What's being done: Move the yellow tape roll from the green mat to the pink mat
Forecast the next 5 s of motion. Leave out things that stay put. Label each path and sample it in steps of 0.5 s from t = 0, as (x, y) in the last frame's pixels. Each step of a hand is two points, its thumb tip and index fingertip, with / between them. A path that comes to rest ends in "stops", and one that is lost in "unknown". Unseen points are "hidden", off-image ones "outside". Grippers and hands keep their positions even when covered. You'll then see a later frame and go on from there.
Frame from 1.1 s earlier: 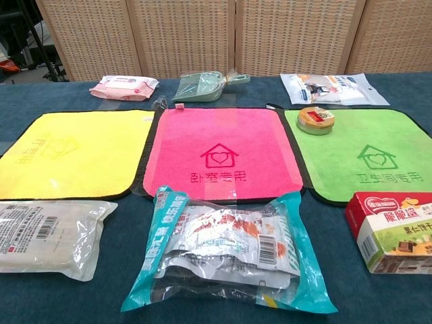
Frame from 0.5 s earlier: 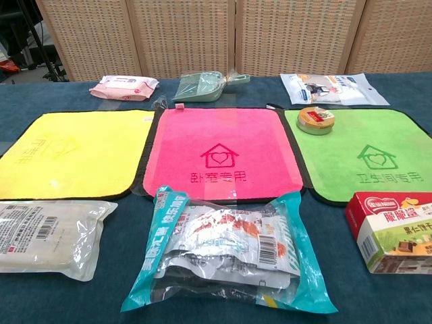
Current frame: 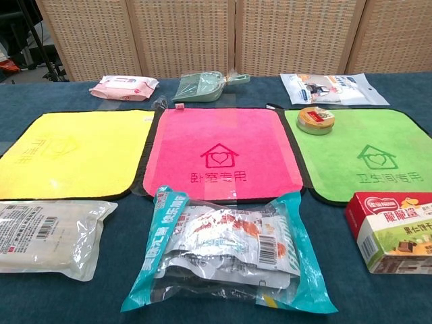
yellow tape roll: (315, 121) (315, 121) (315, 121) (315, 121) (315, 121) (315, 121) (311, 122) (305, 126) (297, 129) (286, 134) (278, 138)
right robot hand: outside (409, 98)/(431, 53) (368, 102)/(350, 67) (337, 95)/(327, 72) (326, 112)/(316, 90) (323, 117)/(314, 96) (317, 123)/(307, 101) (313, 129)/(302, 107) (308, 136)/(296, 112) (299, 142)/(287, 117) (293, 148)/(280, 123)

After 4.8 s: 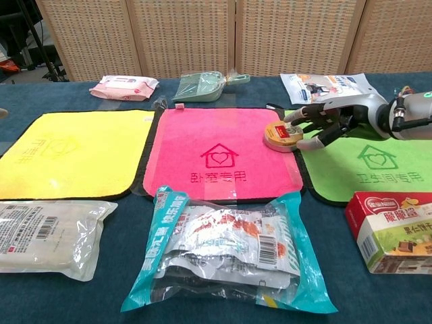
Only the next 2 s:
yellow tape roll: (283, 136) (270, 141) (256, 146) (244, 151) (240, 152)
right robot hand: (298, 144)/(285, 119) (285, 152)/(272, 127) (273, 162)/(258, 135) (259, 174)/(242, 144) (250, 182)/(231, 149)

